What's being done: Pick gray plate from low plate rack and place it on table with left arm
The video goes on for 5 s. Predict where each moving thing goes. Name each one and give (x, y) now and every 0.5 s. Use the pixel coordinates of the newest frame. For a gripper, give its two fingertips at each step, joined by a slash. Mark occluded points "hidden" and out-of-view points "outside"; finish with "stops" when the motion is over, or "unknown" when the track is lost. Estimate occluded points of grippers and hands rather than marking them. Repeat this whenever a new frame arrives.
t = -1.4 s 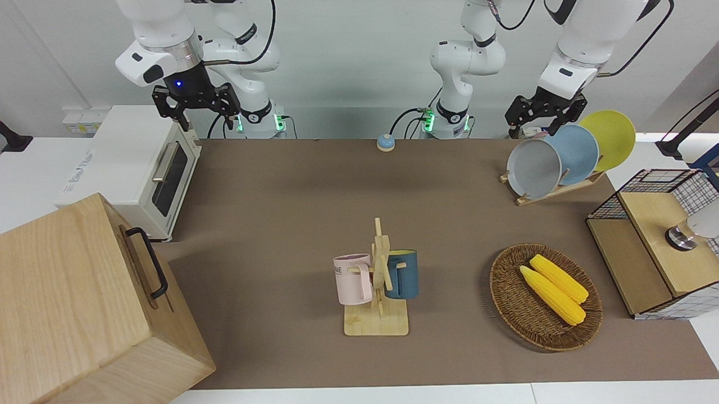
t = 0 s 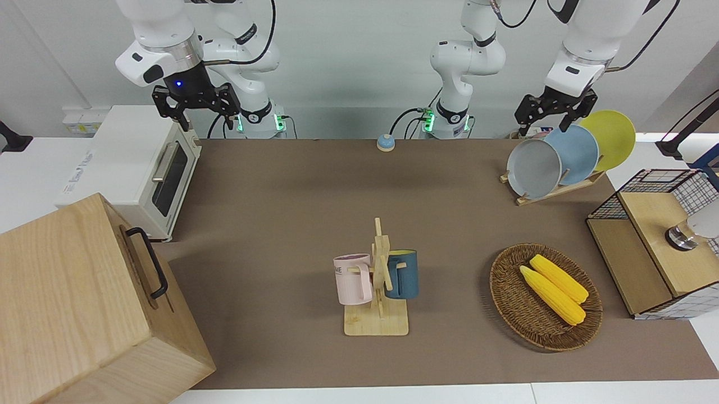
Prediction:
gray plate: (534, 168) (534, 168) (534, 168) (534, 168) (534, 168) (534, 168) (534, 168) (536, 167) (540, 162) (550, 149) (563, 131)
robot's left gripper: (523, 134)/(560, 130) (558, 124)/(594, 119) (558, 131)/(590, 127) (546, 148)/(574, 143) (539, 156)/(565, 151) (539, 159)/(554, 156) (544, 158)/(548, 158) (544, 158)/(548, 157) (551, 151)/(554, 151) (561, 138)/(564, 138) (573, 119)/(577, 118)

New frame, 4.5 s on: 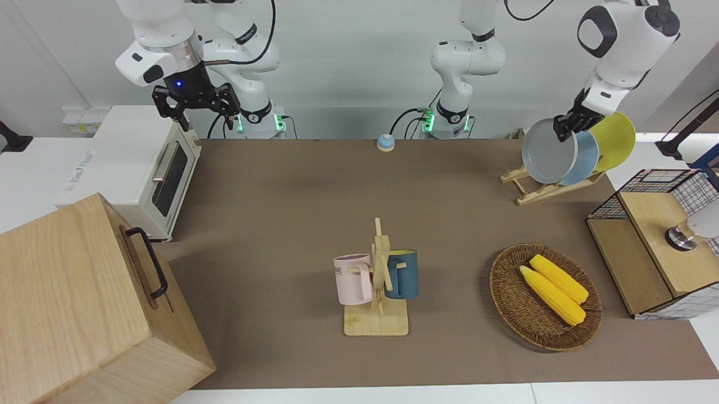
gray plate: (549, 150) (562, 132) (539, 140) (513, 150) (488, 159) (467, 164) (455, 170) (450, 176) (445, 183) (444, 190) (444, 195)
robot's left gripper: (560, 139)/(563, 138) (573, 120)/(577, 119) (568, 116)/(572, 115) (533, 135)/(537, 134) (499, 151)/(502, 150) (479, 156)/(482, 156) (468, 163)/(471, 163) (459, 175)/(462, 175) (457, 176)/(462, 176) (453, 176)/(476, 174) (495, 167)/(526, 165)

